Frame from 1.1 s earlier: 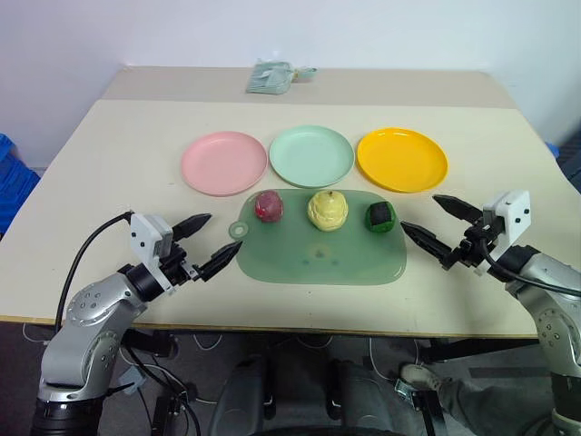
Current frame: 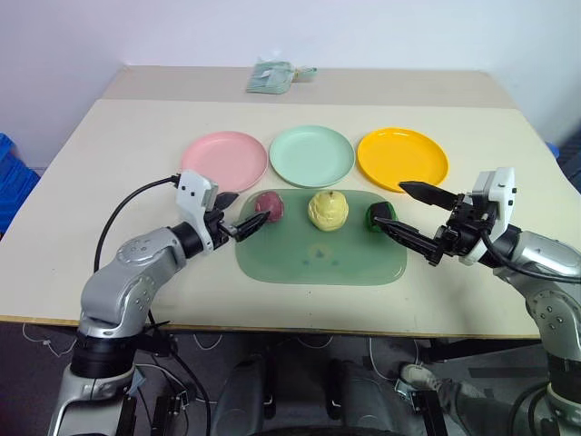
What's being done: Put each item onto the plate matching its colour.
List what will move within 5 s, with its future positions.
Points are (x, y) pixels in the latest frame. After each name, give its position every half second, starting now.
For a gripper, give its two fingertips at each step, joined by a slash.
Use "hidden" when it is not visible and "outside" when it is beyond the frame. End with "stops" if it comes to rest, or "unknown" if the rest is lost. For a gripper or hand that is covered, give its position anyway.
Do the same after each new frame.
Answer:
dark red round fruit: (269, 206) (267, 202) (264, 192) (224, 159) (229, 166) (231, 166) (227, 163) (224, 163) stops
pale yellow pear: (328, 210) (328, 210) (329, 210) (330, 210) (321, 209) (321, 206) (345, 167) (379, 113) (397, 127) (378, 139) (371, 138)
green and black toy vegetable: (380, 217) (381, 217) (381, 217) (382, 217) (373, 215) (374, 215) (373, 215) (373, 215) (366, 213) stops
left gripper: (239, 193)/(271, 212) (248, 193)/(273, 204) (251, 187)/(269, 191) (223, 148)/(235, 145) (233, 168)/(264, 183) (236, 202)/(261, 234) (236, 203)/(261, 234) (236, 199)/(262, 229) (229, 203)/(260, 233) (221, 217)/(250, 251) (224, 219)/(249, 257)
right gripper: (399, 183)/(373, 218) (390, 188)/(368, 227) (389, 189)/(366, 227) (381, 178)/(359, 219) (349, 173)/(324, 207) (321, 181)/(300, 213) (350, 145)/(326, 171) (385, 92)/(358, 114) (401, 111)/(374, 125) (391, 147)/(361, 163) (382, 195)/(358, 215)

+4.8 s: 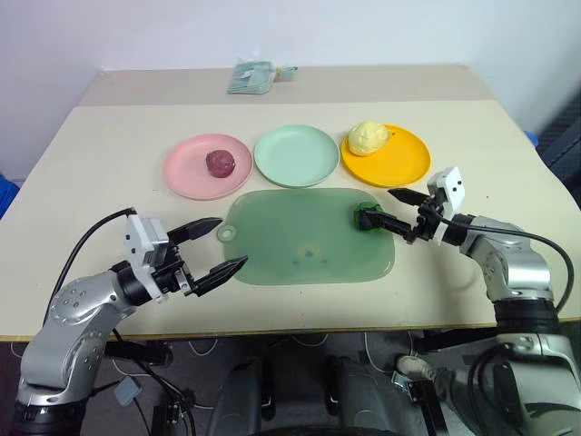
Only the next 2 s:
green and black toy vegetable: (368, 216) (365, 218) (342, 197) (317, 179) (302, 170)
left gripper: (223, 219)/(249, 257) (225, 219)/(250, 256) (211, 217)/(242, 250) (192, 208)/(231, 235) (193, 203)/(235, 227)
right gripper: (388, 190)/(360, 212) (375, 203)/(354, 219) (359, 178)/(338, 193) (348, 148)/(325, 168) (352, 152)/(329, 177)

